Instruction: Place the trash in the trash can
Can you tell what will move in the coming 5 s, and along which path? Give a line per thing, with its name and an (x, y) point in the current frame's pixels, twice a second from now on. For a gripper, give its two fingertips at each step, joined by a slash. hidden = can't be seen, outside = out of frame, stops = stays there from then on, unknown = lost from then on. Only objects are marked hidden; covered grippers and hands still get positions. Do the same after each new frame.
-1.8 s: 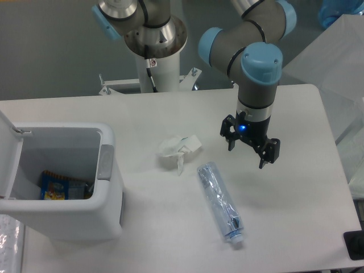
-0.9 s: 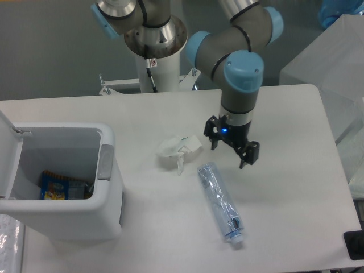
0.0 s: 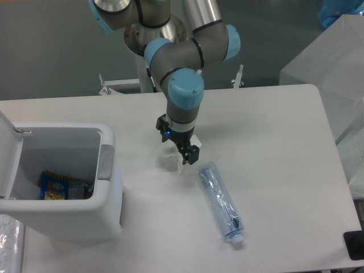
crumpled white wrapper: (179, 150) (176, 151) (173, 153) (171, 159) (161, 169) (137, 173) (107, 174) (65, 171) (66, 182) (72, 187) (78, 191)
gripper: (184, 162)/(165, 141) (177, 162)/(165, 149) (175, 155)/(175, 155) (174, 162)/(174, 162) (173, 173)/(173, 173) (166, 180)/(166, 180) (124, 174)/(124, 174) (76, 169)/(72, 166) (96, 178)/(57, 149) (126, 188)/(87, 162) (208, 205)/(168, 191)

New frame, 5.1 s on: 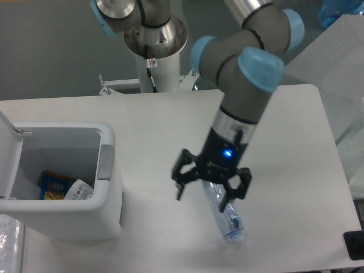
clear plastic bottle: (220, 202) (220, 202) (220, 202) (220, 202) (220, 202) hidden hidden hidden hidden hidden (206, 229)
gripper: (220, 209)/(181, 197) (249, 219)/(213, 215) (262, 237)/(227, 238) (255, 240)/(221, 242) (255, 238)/(222, 241) (260, 240)/(228, 244) (248, 241)/(226, 244) (244, 241)/(228, 243) (240, 244)/(229, 245) (229, 252)/(217, 253) (223, 272)/(210, 272)

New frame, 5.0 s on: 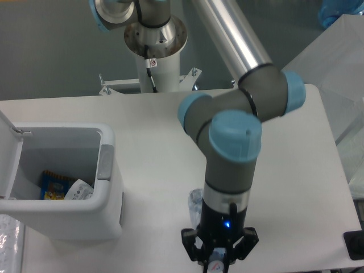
clear plastic bottle: (206, 229) (187, 232) (160, 225) (112, 185) (71, 157) (62, 165) (71, 173) (81, 174) (84, 174) stops
gripper: (223, 272)/(210, 272) (209, 270)/(192, 267) (164, 243)/(157, 240) (110, 204)/(103, 200) (54, 155)/(47, 151) (46, 167)/(34, 160) (65, 180)/(20, 147) (125, 186)/(80, 158) (221, 185)/(180, 164) (261, 180)/(225, 166) (276, 169)/(244, 154)

